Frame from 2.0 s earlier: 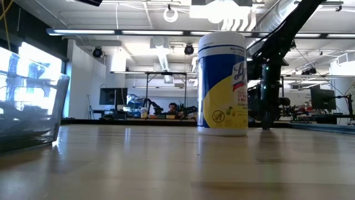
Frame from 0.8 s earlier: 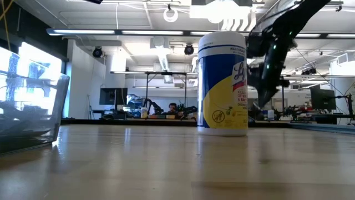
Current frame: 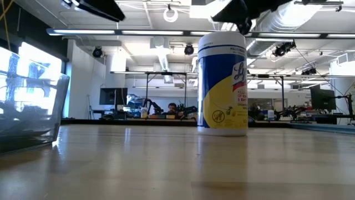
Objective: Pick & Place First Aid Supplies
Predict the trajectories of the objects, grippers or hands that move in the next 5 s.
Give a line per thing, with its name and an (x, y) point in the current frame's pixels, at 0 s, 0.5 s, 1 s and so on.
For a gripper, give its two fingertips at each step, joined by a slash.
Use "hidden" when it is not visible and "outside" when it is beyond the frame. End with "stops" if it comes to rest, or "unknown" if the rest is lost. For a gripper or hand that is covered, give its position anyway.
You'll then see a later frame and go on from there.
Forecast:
robot's left gripper: (120, 18)/(124, 16) outside outside outside outside outside outside outside outside outside outside
robot's right gripper: (214, 25)/(214, 25) outside outside outside outside outside outside outside outside outside outside

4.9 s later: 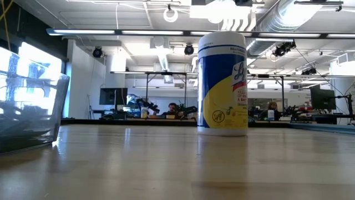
Lysol wipes canister: (222, 84) (222, 85) (221, 86) (188, 85) (167, 85) (164, 84) stops
robot's left gripper: outside (23, 38)/(17, 36) (33, 32)/(28, 30) (55, 9)/(53, 6) (89, 28)/(91, 27) (134, 40)/(132, 38) (155, 64)/(152, 63) (150, 61)/(147, 59) (120, 42)/(117, 39) (99, 31)/(95, 27) (81, 30)/(73, 24)
robot's right gripper: outside (239, 32)/(235, 37) (256, 62)/(254, 63) (230, 79)/(229, 78) (203, 79)/(202, 80) (239, 59)/(236, 60) (264, 26)/(262, 27) (280, 23)/(280, 23) (286, 25)/(285, 25) (281, 29)/(281, 29) (278, 32)/(278, 33)

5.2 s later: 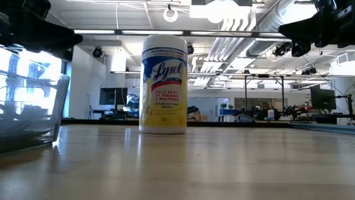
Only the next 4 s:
robot's left gripper: (82, 32)/(74, 28) (74, 25)/(66, 20) (94, 47)/(91, 44) (96, 57)/(94, 54) (92, 56)/(91, 55) stops
robot's right gripper: (278, 29)/(278, 29) (280, 33)/(279, 33) (279, 35)/(279, 35) (279, 51)/(279, 51) stops

